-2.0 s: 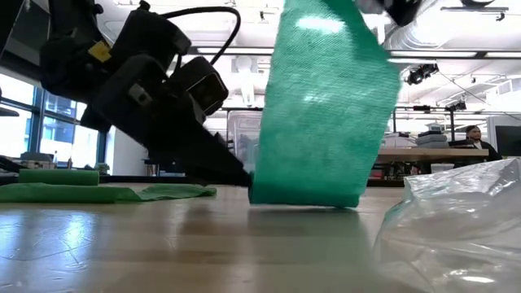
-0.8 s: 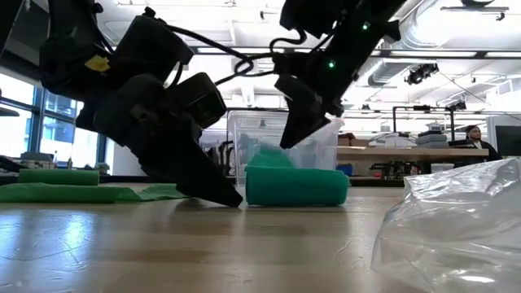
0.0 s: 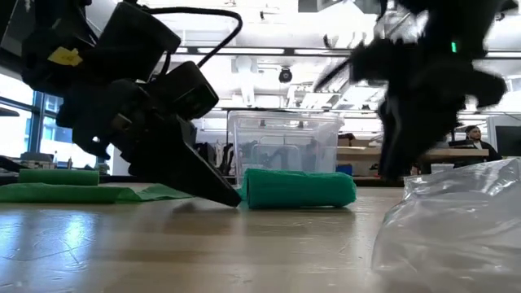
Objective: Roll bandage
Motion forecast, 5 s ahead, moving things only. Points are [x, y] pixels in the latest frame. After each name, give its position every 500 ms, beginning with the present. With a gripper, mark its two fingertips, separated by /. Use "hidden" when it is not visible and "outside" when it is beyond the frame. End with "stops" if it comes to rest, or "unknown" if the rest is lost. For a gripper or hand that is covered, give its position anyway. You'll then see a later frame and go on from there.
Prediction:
green bandage roll: [297, 188] [293, 187] [287, 184] [294, 149] [298, 65] [291, 34] [291, 31] [274, 22] [276, 61] [283, 112] [288, 106]
robot's left gripper: [239, 200]/[231, 197] [259, 186]/[256, 183] [261, 182]/[261, 181] [262, 152]/[262, 151] [263, 27]/[262, 25] outside outside outside [216, 42]/[215, 38] [209, 116]/[208, 113] [263, 26]/[258, 7]
robot's right gripper: [384, 195]/[378, 192] [336, 209]/[336, 211] [320, 196]/[322, 199] [363, 164]/[365, 167] [394, 125]/[392, 129] [360, 66]/[357, 75] [326, 42]/[327, 54] [322, 45]/[322, 46] outside [346, 149]/[346, 149] [350, 159]/[350, 159]

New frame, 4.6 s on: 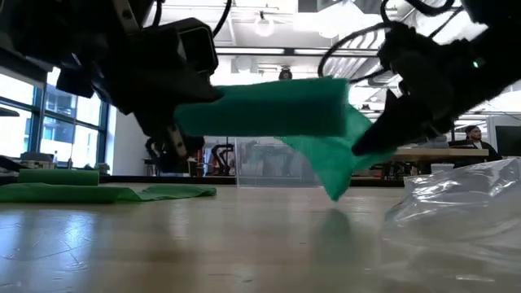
green bandage roll: [285, 122] [289, 102] [293, 81] [297, 51] [307, 22] [315, 10] [317, 5] [303, 15] [308, 21] [320, 21] [301, 29]
robot's left gripper: [218, 107]/[217, 104] [262, 13]/outside [239, 41]/[227, 0] outside outside outside outside outside outside outside outside
robot's right gripper: [351, 162]/[351, 162] [349, 158]/[349, 158] [342, 149]/[342, 149] [311, 121]/[311, 121] [325, 128]/[325, 128] [317, 50]/[317, 50] [317, 57]/[317, 57] [330, 98]/[330, 98] [355, 101]/[357, 107] [373, 94]/[376, 102] [379, 115]/[382, 120]

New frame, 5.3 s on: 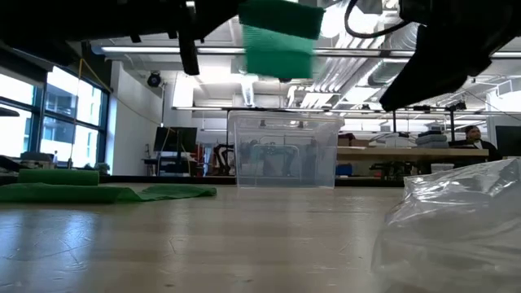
green bandage roll: [280, 36] [273, 57] [274, 47] [273, 33] [296, 28] [317, 16] [342, 10] [359, 18] [344, 18] [343, 23] [348, 29]
robot's left gripper: [252, 2]/[252, 1] [254, 5]/[254, 4] outside outside outside outside outside outside outside outside outside
robot's right gripper: [378, 114]/[379, 118] [345, 52]/[345, 59] [321, 7]/[323, 20] outside/[316, 2] outside outside outside outside outside outside outside

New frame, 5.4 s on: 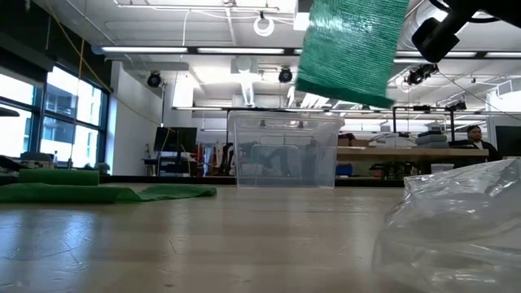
green bandage roll: [352, 34] [334, 56] [316, 77] [338, 126] [335, 165] [335, 152] [336, 105] [337, 58] [326, 42] [307, 48] [291, 57]
robot's left gripper: outside outside outside [311, 112]/[311, 111] [307, 153]/[307, 152] [307, 151]/[308, 150] [290, 125]/[291, 124] [283, 44]/[283, 43] outside [262, 71]/[262, 71] [253, 84]/[253, 83]
robot's right gripper: outside [409, 1]/[394, 26] [372, 34]/[357, 39] [405, 98]/[383, 104] [360, 181]/[349, 179] [356, 226]/[353, 224] [413, 133]/[413, 133] [388, 84]/[388, 84] [412, 110]/[412, 110] outside outside

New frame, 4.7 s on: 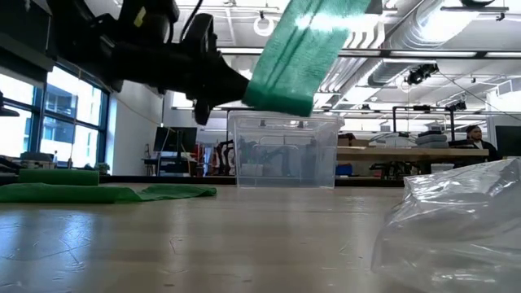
green bandage roll: [300, 50] [285, 72] [269, 137] [262, 139] [275, 137] [284, 145] [280, 156] [278, 165] [290, 147] [282, 161] [278, 183]
robot's left gripper: [259, 93]/[259, 93] [239, 93]/[238, 92] [213, 170]/[211, 164] [206, 174]/[195, 156] [235, 153]/[225, 130] [226, 159]/[213, 135] [227, 161]/[213, 141] [231, 170]/[224, 159] [220, 160]/[220, 159] outside outside
robot's right gripper: outside outside [311, 81]/[311, 81] [311, 85]/[311, 85] [326, 75]/[326, 75] [338, 114]/[338, 114] [305, 112]/[305, 112] [301, 118]/[301, 118] [319, 178]/[319, 178] [330, 213]/[330, 213] [328, 164]/[328, 164]

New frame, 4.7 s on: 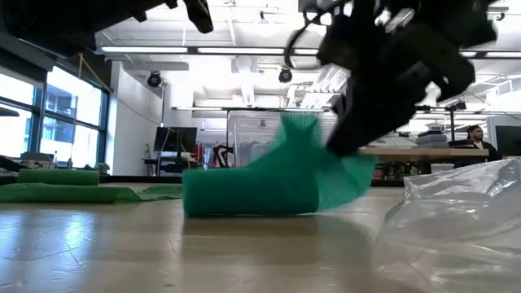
green bandage roll: [273, 181] [282, 184] [291, 187] [297, 191] [309, 192] [320, 192] [331, 192] [336, 192] [334, 191] [316, 192] [285, 191]
robot's left gripper: outside [251, 52]/[251, 52] [221, 112]/[221, 112] [212, 163]/[208, 160] [237, 200]/[233, 202] [266, 193]/[265, 193] [263, 196]/[261, 195] [263, 187]/[260, 183] [277, 188]/[274, 184] [276, 200]/[276, 196] [223, 179]/[216, 178]
robot's right gripper: [319, 175]/[319, 175] [316, 160]/[316, 160] [347, 179]/[348, 174] [383, 133]/[379, 128] [376, 120]/[364, 126] [378, 118]/[365, 127] [348, 190]/[335, 177] [354, 164]/[346, 156] [378, 206]/[371, 194] [364, 208]/[363, 198] [362, 201]/[363, 194]

